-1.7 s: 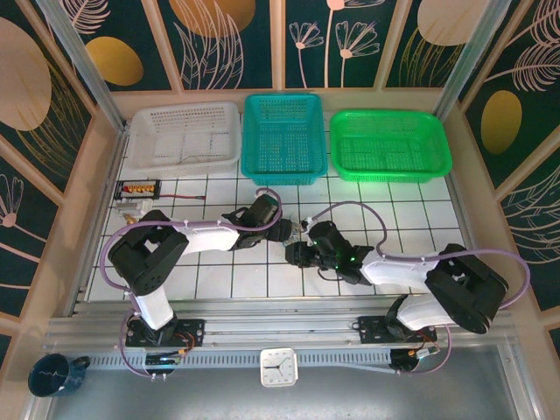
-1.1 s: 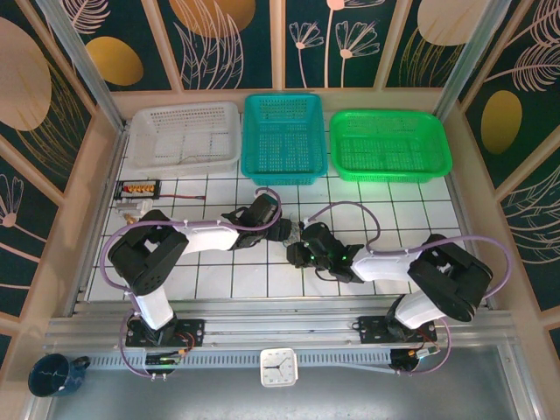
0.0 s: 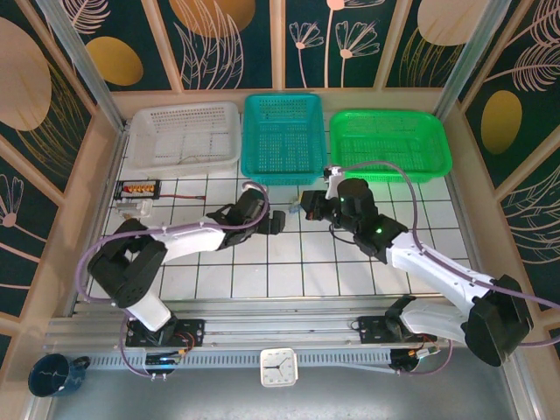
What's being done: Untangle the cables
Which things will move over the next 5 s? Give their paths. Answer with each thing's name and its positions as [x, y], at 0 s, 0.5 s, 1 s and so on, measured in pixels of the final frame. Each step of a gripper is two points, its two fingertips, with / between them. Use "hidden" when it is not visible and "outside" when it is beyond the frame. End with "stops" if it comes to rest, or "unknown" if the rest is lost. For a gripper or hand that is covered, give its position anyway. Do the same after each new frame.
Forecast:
blue cable: [295, 208] [294, 216] [293, 224] [288, 216] [292, 222] [290, 214] [286, 198] [291, 190] [304, 178] [318, 166] [314, 169]
blue cable: [294, 209] [292, 218] [290, 228] [286, 218] [289, 227] [287, 218] [284, 207] [286, 215] [291, 222] [296, 228] [303, 226]
white cable: [296, 205] [295, 217] [294, 230] [286, 221] [292, 231] [291, 222] [291, 214] [292, 217] [296, 217] [300, 217] [303, 215]
yellow and white cable tangle: [296, 204] [295, 217] [294, 229] [285, 221] [292, 232] [292, 223] [292, 215] [293, 218] [297, 217] [300, 216] [302, 214]
robot's left gripper: [251, 214]/[279, 217] [245, 209]/[272, 217] [257, 207]/[281, 220] [263, 205]/[286, 218] [272, 203]/[294, 217] [278, 201]/[296, 212] [287, 207]/[293, 211] [282, 220]/[287, 223] [281, 220]/[285, 223] [277, 223]/[283, 227] [272, 227]/[281, 232]
robot's right gripper: [301, 194]/[302, 194] [299, 195]/[299, 195] [293, 199]/[293, 199] [290, 199]/[290, 199] [287, 197]/[287, 197] [285, 189]/[285, 189] [282, 176]/[282, 176] [297, 145]/[297, 145] [321, 109]/[321, 109] [348, 76]/[348, 76] [342, 87]/[342, 87]

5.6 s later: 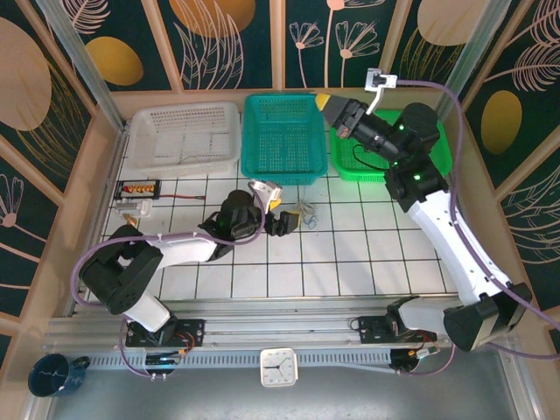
blue cable: [305, 178] [291, 172] [296, 159] [310, 154] [317, 170] [309, 180] [297, 174] [340, 138] [387, 101] [434, 64] [397, 79]
blue cable: [311, 221] [294, 227] [291, 236] [282, 226] [301, 237] [309, 235] [308, 236] [303, 238] [298, 241] [293, 243] [293, 243]
white cable: [305, 212] [281, 231] [282, 220] [287, 210] [307, 215] [309, 214] [293, 221] [288, 228] [285, 235] [282, 243] [281, 244]
yellow and white cable tangle: [304, 211] [279, 233] [281, 220] [287, 208] [307, 214] [309, 213] [291, 220] [286, 228] [282, 235] [278, 243] [277, 244]
robot's left gripper: [281, 201]/[299, 213] [287, 203]/[300, 212] [281, 224]/[288, 228] [279, 230]/[283, 232] [272, 219]/[289, 229] [284, 204]/[302, 215] [291, 208]/[305, 216] [293, 218]/[297, 220] [285, 227]/[289, 229] [282, 231]/[287, 234] [278, 223]/[293, 230]
robot's right gripper: [318, 97]/[318, 97] [295, 97]/[295, 97] [319, 59]/[319, 59] [350, 36]/[350, 36] [325, 91]/[325, 91] [313, 100]/[313, 100] [305, 99]/[305, 99] [332, 62]/[332, 62] [389, 23]/[389, 23] outside outside

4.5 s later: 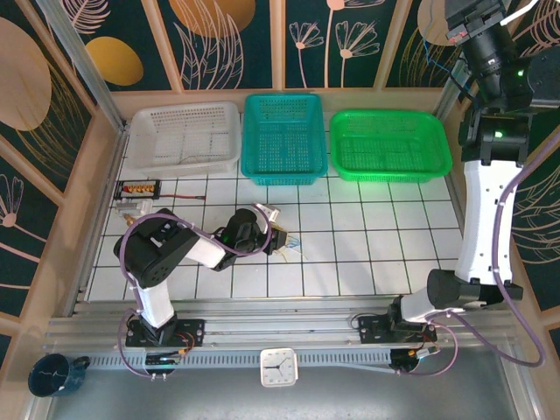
blue cable: [437, 61] [394, 80] [364, 87] [355, 77] [355, 88] [360, 113] [365, 137] [368, 148] [369, 151] stops
robot's left gripper: [282, 231]/[287, 234] [278, 222]/[293, 229] [275, 206]/[294, 216] [268, 199]/[291, 207] [264, 197]/[288, 204] [264, 196]/[288, 203] [265, 196]/[288, 203] [264, 196]/[288, 203] [263, 196]/[286, 201] [257, 200]/[281, 201] [246, 215]/[271, 211]
robot's right gripper: outside outside [391, 2]/[391, 2] [378, 3]/[378, 3] [398, 5]/[398, 5] [388, 64]/[388, 64] [371, 96]/[371, 96] [379, 126]/[386, 132] [375, 114]/[388, 124] [342, 134]/[355, 141] [290, 212]/[302, 212]

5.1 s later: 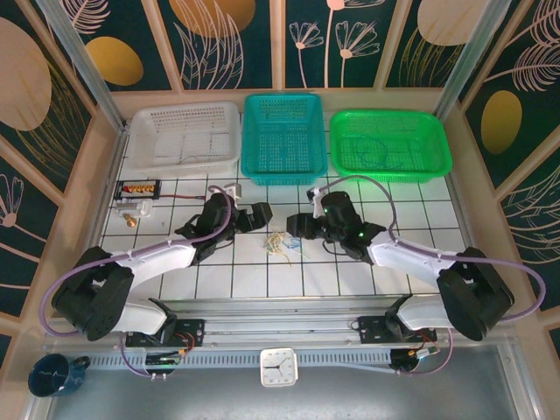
blue cable: [293, 243] [293, 243] [293, 243] [293, 239] [294, 237] [295, 237] [295, 237] [296, 237] [296, 237] [293, 235] [289, 231]
robot's left gripper: [244, 214]/[268, 208] [244, 201]/[267, 196] [254, 183]/[278, 180] [252, 192]/[276, 190] [260, 210]/[281, 210] [285, 232]/[296, 237] [287, 235]/[296, 240] [283, 239]/[294, 245] [286, 242]/[288, 244] [292, 231]/[292, 231] [292, 221]/[293, 221]
robot's right gripper: [288, 222]/[299, 221] [293, 247]/[302, 246] [293, 237]/[300, 236] [301, 216]/[308, 217] [300, 234]/[308, 235] [317, 227]/[326, 230] [322, 224]/[332, 226] [323, 223]/[332, 226] [322, 223]/[331, 226] [317, 212]/[329, 216] [317, 207]/[330, 213]

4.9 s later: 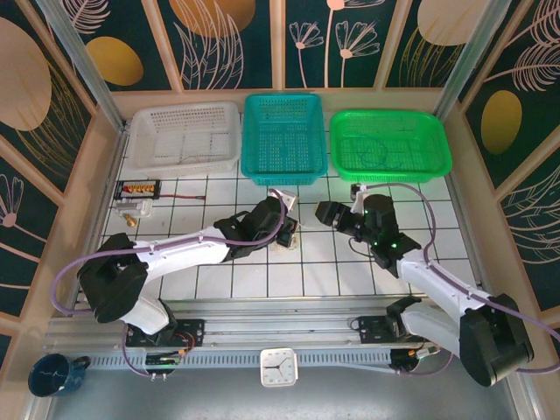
blue cable: [290, 231] [289, 229] [289, 229] [288, 223] [287, 216] [289, 219] [292, 220] [297, 221] [301, 222] [298, 212] [277, 231]
white cable: [288, 237] [289, 234] [291, 232] [296, 221] [298, 208] [289, 211] [291, 202] [298, 181] [305, 160] [311, 167] [290, 184]
yellow and white cable tangle: [286, 240] [286, 237] [287, 237] [293, 228] [296, 218] [288, 223] [291, 219] [297, 207] [304, 196] [312, 196] [288, 213]
robot's left gripper: [292, 222]/[293, 222] [292, 218]/[293, 219] [293, 218]/[293, 218] [277, 217]/[300, 225] [267, 218]/[294, 230] [278, 213]/[301, 225] [282, 211]/[297, 218] [280, 221]/[287, 225] [273, 230]/[280, 234] [264, 220]/[287, 230] [270, 198]/[298, 210]
robot's right gripper: [316, 207]/[330, 212] [311, 213]/[324, 219] [313, 215]/[315, 216] [310, 185]/[311, 185] [305, 174]/[305, 174] [293, 181]/[293, 181] [283, 172]/[283, 172] [299, 135]/[299, 135] [321, 81]/[322, 81] [311, 105]/[311, 105] [294, 121]/[294, 121]

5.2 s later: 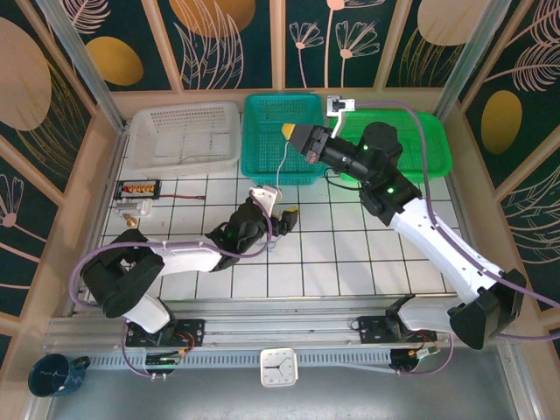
blue cable: [272, 242] [275, 264] [271, 261] stops
white cable: [279, 189] [283, 176] [299, 115] [297, 98] [296, 108] [287, 134] [280, 154] stops
yellow and white cable tangle: [276, 220] [277, 235] stops
robot's left gripper: [269, 197]/[293, 207] [276, 214]/[285, 218] [270, 224]/[280, 228] [267, 216]/[287, 224] [256, 204]/[283, 211] [241, 201]/[269, 203] [239, 201]/[267, 201] [247, 207]/[274, 206] [238, 216]/[264, 212] stops
robot's right gripper: [285, 128]/[285, 128] [291, 96]/[291, 96] [330, 26]/[330, 26] [332, 15]/[332, 15] [315, 42]/[315, 42] [290, 89]/[294, 91] [285, 104]/[298, 107] [296, 133]/[308, 135] [279, 216]/[292, 215] [269, 258]/[281, 254] [267, 266]/[280, 263]

